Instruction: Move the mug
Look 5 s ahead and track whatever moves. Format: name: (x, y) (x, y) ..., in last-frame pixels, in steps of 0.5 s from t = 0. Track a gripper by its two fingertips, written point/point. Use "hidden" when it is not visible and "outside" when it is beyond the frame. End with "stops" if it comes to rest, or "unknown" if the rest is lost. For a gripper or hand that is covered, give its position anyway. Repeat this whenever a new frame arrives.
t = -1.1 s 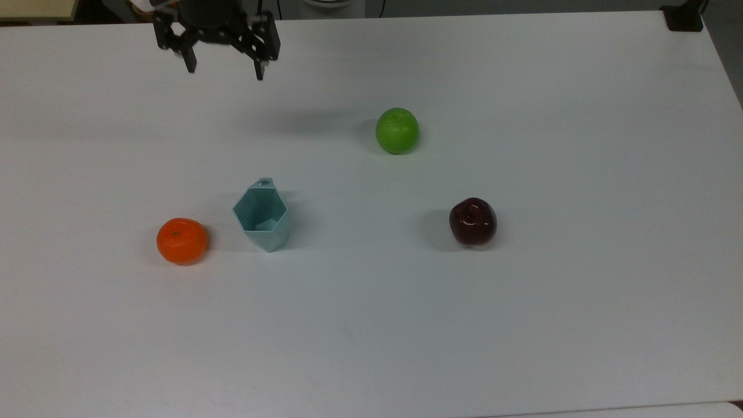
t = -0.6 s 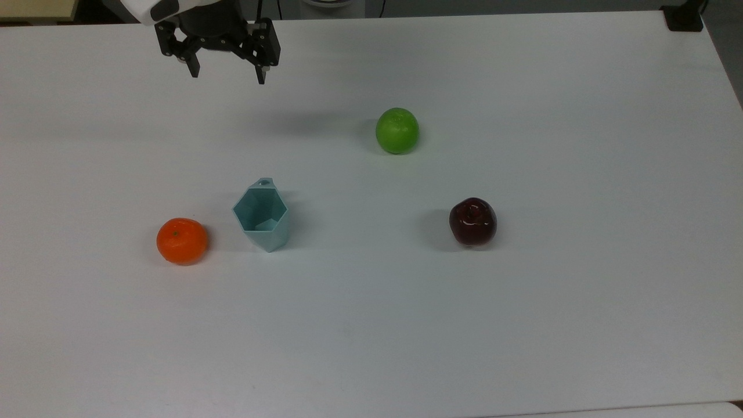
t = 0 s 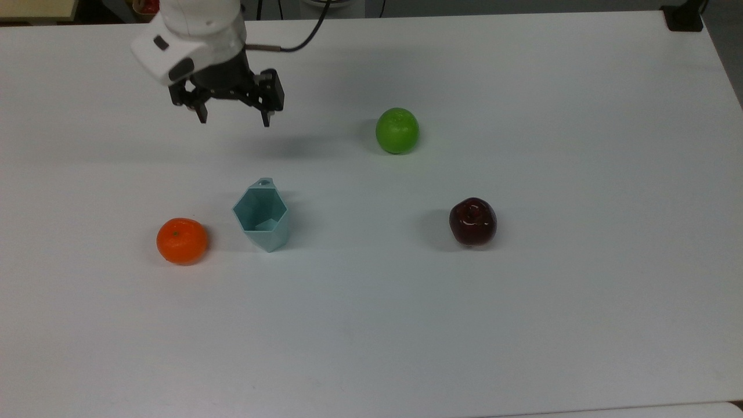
teal hexagonal mug: (262, 216) (262, 216) (262, 216) (263, 216) (265, 216) (267, 216) (261, 204) (256, 153) (274, 134) (281, 136) (281, 136)
gripper: (208, 119)/(264, 122) (217, 163)/(270, 165) (239, 178)/(292, 178) (257, 188)/(293, 188) (265, 189)/(289, 189) (270, 190)/(284, 190) (261, 177)/(275, 177) (256, 124)/(270, 125) (280, 105)/(294, 105) (277, 104)/(299, 104) (267, 102)/(306, 102)

